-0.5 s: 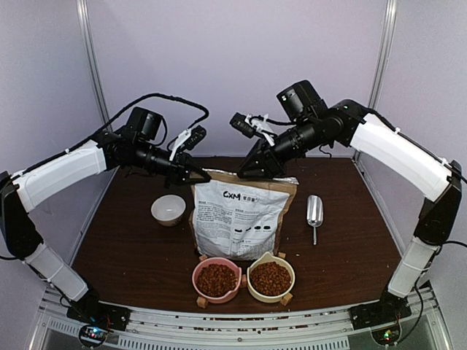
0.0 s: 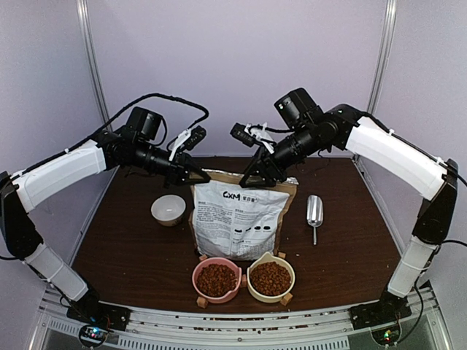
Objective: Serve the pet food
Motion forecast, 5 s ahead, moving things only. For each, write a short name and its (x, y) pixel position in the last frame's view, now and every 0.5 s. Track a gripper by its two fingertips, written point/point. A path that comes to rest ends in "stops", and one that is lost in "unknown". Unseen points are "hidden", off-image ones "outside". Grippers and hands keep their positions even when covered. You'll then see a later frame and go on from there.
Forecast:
robot's left gripper: (209, 179)/(209, 180) (215, 171)/(215, 178) (219, 179)/(219, 180) (219, 180)/(219, 180) (227, 174)/(228, 182) (231, 180)/(231, 181) (231, 177)/(232, 185) (238, 183)/(238, 184) (227, 181)/(228, 183) (212, 176)/(212, 176) (207, 176)/(207, 176)
robot's right gripper: (242, 184)/(246, 175) (243, 182)/(243, 181) (243, 182)/(243, 182) (250, 185)/(250, 183) (251, 184)/(252, 183) (255, 185)/(255, 183) (264, 185)/(264, 185) (269, 187)/(271, 182) (272, 190)/(272, 189) stops

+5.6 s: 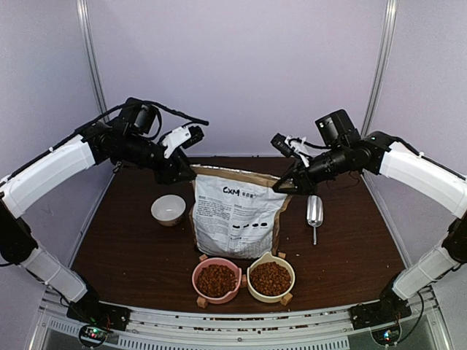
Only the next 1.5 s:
robot's left gripper: (190, 165)/(195, 177) (142, 134)/(163, 141) (73, 197)/(96, 186) (79, 194)/(103, 189)
robot's right gripper: (274, 188)/(276, 184) (299, 154)/(318, 149) (354, 183)/(376, 191) (361, 187)/(384, 193)

